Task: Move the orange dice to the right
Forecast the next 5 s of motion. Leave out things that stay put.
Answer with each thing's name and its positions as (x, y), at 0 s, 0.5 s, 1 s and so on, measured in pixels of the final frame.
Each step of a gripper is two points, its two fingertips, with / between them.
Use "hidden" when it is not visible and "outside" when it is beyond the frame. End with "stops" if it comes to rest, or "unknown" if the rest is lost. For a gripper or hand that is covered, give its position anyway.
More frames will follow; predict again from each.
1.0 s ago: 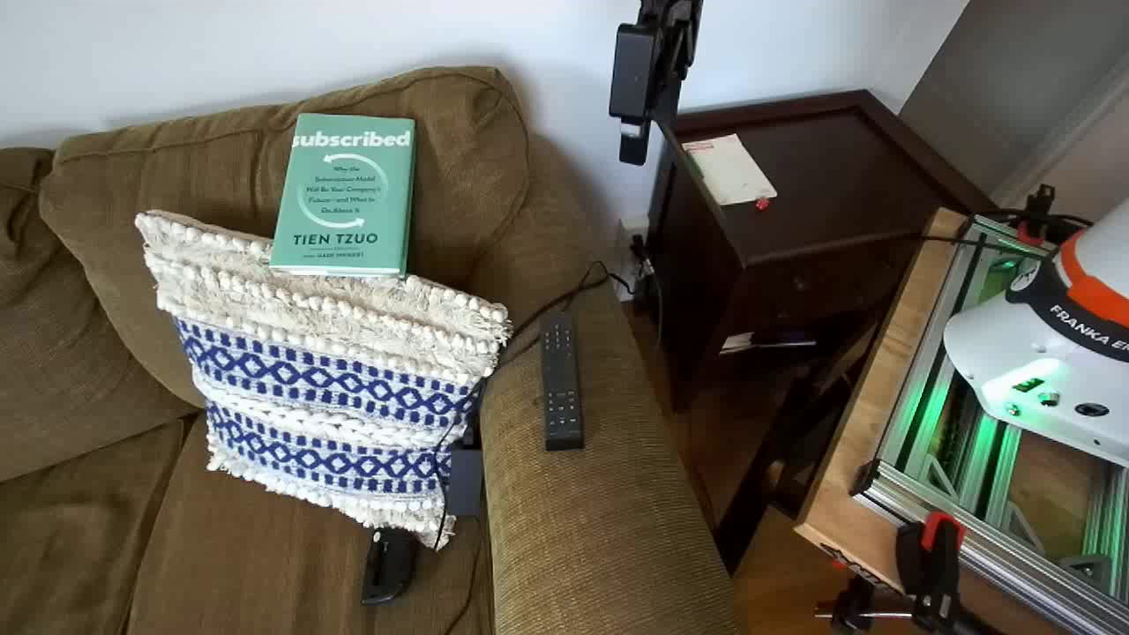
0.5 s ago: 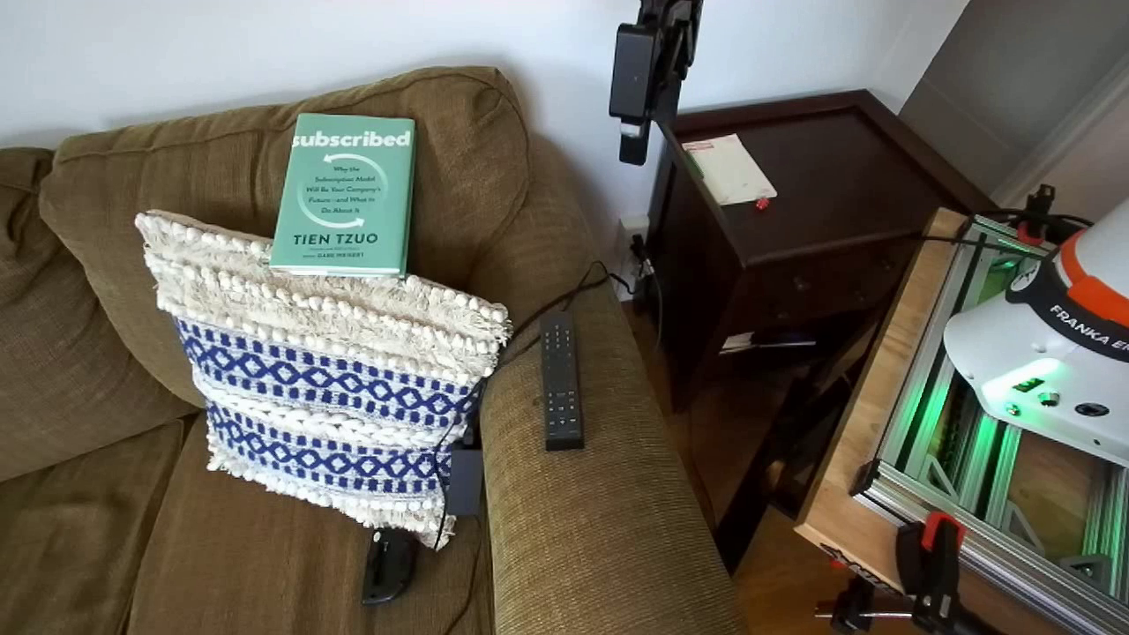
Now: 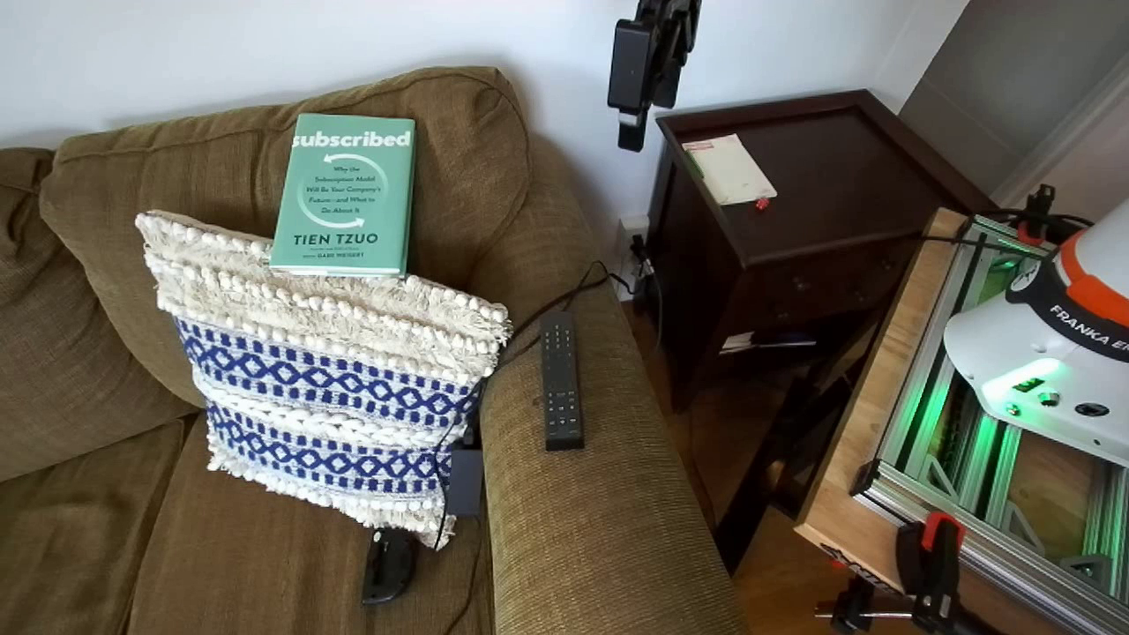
gripper: (662, 106)/(633, 147) (720, 65)/(690, 109) (762, 93)/(730, 130) (790, 125)/(756, 156) (796, 157)/(760, 184) (793, 158)/(758, 184) (787, 161)/(753, 188) (785, 171)/(751, 196) (781, 184)/(754, 203) (781, 193)/(761, 207) (775, 198)/(761, 208)

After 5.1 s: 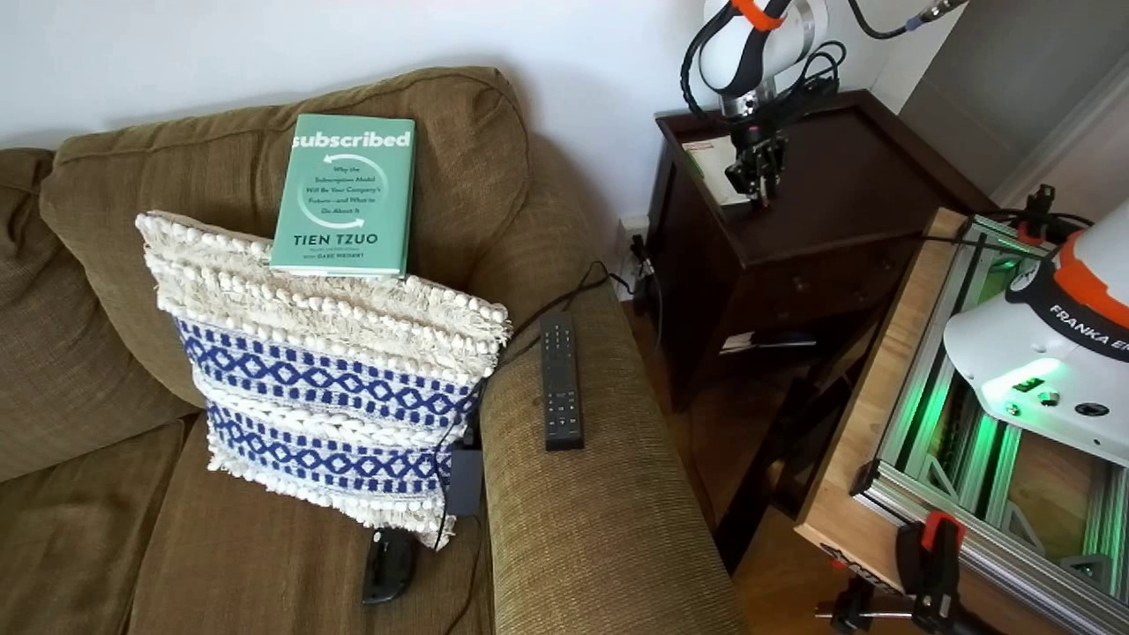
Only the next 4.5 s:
orange dice: (762, 203) (772, 190) (782, 178) (790, 167) (794, 161) (799, 147) (801, 134) (780, 163) (775, 173) (776, 173)
gripper: (774, 198)/(761, 208) (770, 198)/(765, 202) (781, 174)/(775, 177) (800, 175)/(793, 178) (798, 165)/(791, 167) (803, 150)/(795, 151) (804, 136)/(795, 137) (821, 129)/(786, 133) (826, 112)/(776, 114) (821, 89)/(770, 88)

